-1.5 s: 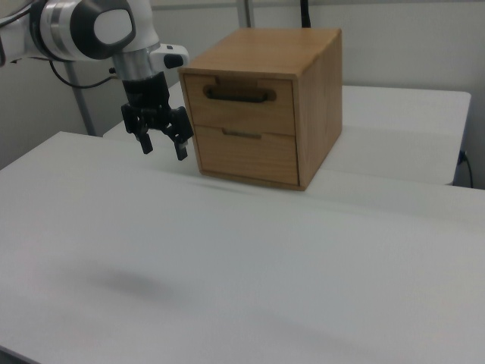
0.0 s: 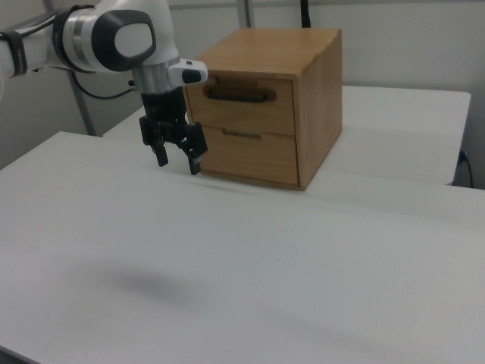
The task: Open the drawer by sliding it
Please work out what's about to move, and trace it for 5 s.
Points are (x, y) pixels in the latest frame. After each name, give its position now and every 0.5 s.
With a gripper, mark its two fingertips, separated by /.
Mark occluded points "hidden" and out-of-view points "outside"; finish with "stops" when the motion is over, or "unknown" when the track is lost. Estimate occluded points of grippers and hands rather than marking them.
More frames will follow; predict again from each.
wooden drawer with black handle: (240, 104) (240, 104) (240, 104) (240, 104) (240, 104) (236, 110) (232, 116) (228, 121) (222, 127) (217, 133) (212, 137)
gripper: (196, 173)/(167, 166) (205, 163)/(186, 149) (215, 132)/(211, 105) (232, 117)/(235, 85) (243, 121)/(245, 95) (246, 104)/(247, 98) (243, 108)/(243, 101) (224, 127)/(224, 120) (198, 153)/(199, 147) (186, 165)/(186, 151) (163, 171)/(141, 145)

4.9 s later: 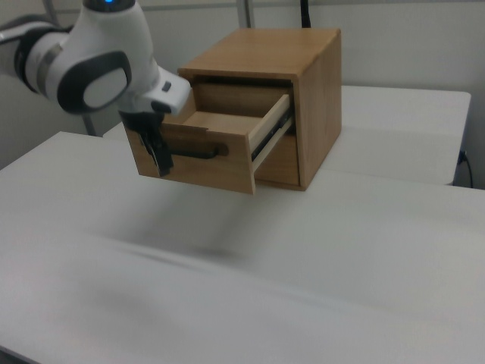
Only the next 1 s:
gripper: (166, 174)/(150, 145) (147, 168)/(115, 161) (168, 162)/(138, 157)

